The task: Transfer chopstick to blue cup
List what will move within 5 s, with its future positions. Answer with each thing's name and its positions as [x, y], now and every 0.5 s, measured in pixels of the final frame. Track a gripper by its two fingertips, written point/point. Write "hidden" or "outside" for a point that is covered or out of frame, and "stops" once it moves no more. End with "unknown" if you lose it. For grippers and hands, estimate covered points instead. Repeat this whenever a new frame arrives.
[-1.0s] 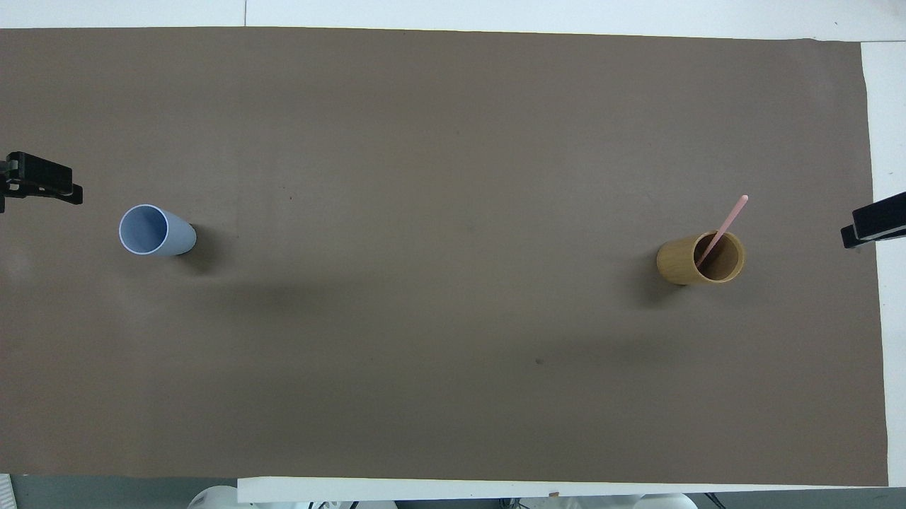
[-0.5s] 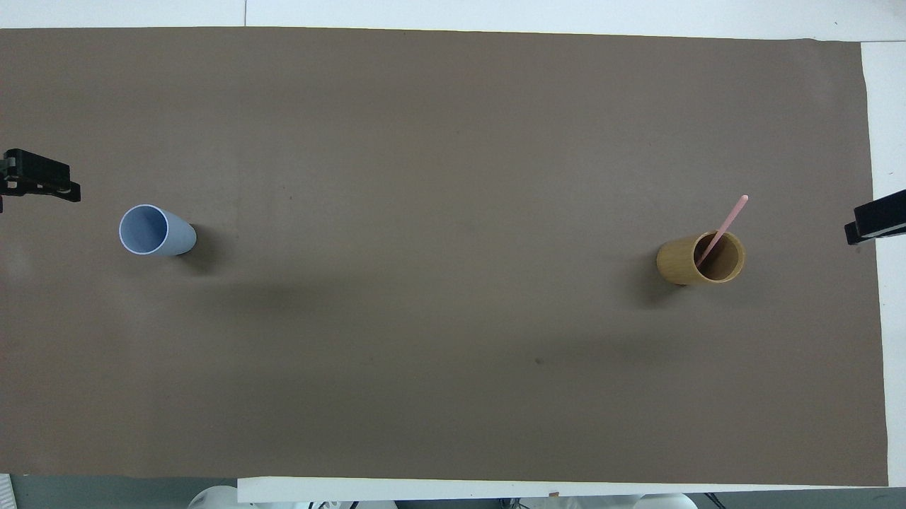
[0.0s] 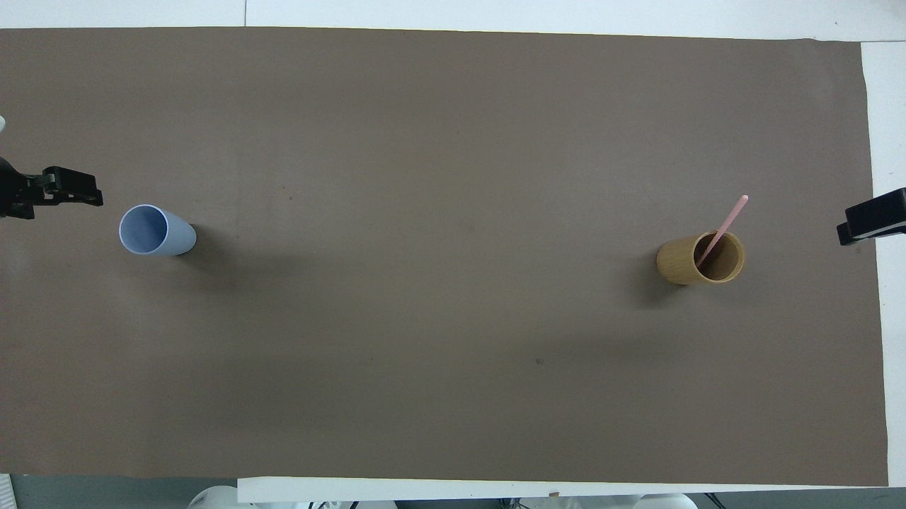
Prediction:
blue cup: [156, 230] [156, 230] [152, 229] [202, 213] [360, 213] [417, 238] [390, 240] [379, 240] stops
robot's left gripper: [94, 198]/[29, 211] [122, 223]/[65, 236] [129, 237]/[114, 241] [186, 219]/[183, 219] [334, 219]/[331, 220] [398, 244]/[395, 245] [365, 243]/[361, 245] [368, 230]/[329, 245] [277, 201]/[218, 226] [35, 173]/outside [40, 173]/outside
robot's right gripper: outside/[847, 235] outside/[843, 241] outside/[841, 247] outside/[841, 246] [880, 207]/[804, 214] [797, 214]/[736, 224] [763, 212]/[717, 221] [754, 208]/[714, 217] [745, 210]/[718, 217] [739, 216]/[720, 221] [732, 216]/[727, 218]

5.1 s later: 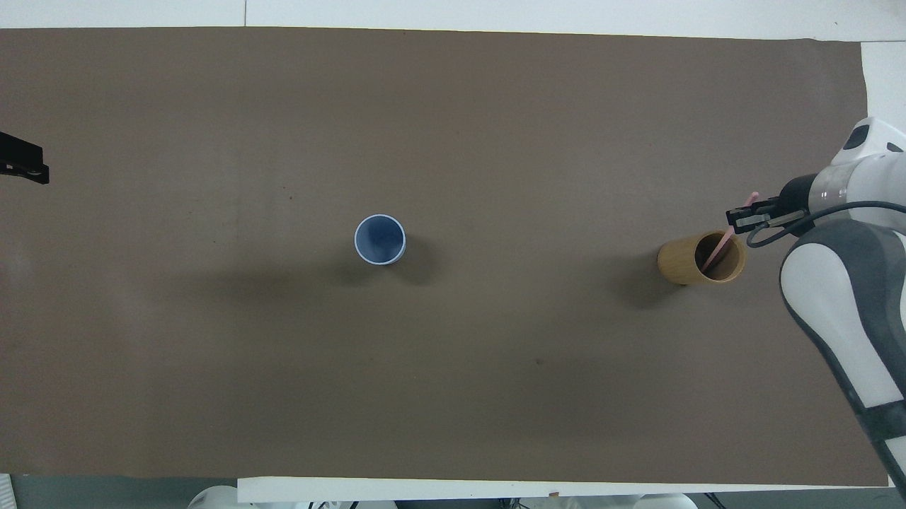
pink chopstick: [726, 235] [756, 194] [509, 182] hidden hidden hidden [384, 205] [379, 213] stops
robot's left gripper: [37, 173]/outside [36, 173]/outside [36, 174]/outside [36, 174]/outside [37, 174]/outside [39, 173]/outside [45, 174]/outside [112, 194]/[39, 203] [196, 210]/[129, 222] [128, 189]/[53, 199] [62, 189]/outside
robot's right gripper: [736, 216]/[731, 217] [771, 170]/[764, 173] [528, 157]/[520, 158] [400, 177]/[393, 177] [386, 180]/[379, 181] [392, 190]/[377, 192] [449, 160]/[378, 168] [732, 108]/[646, 111] outside/[830, 168] outside/[855, 200] outside/[869, 229]

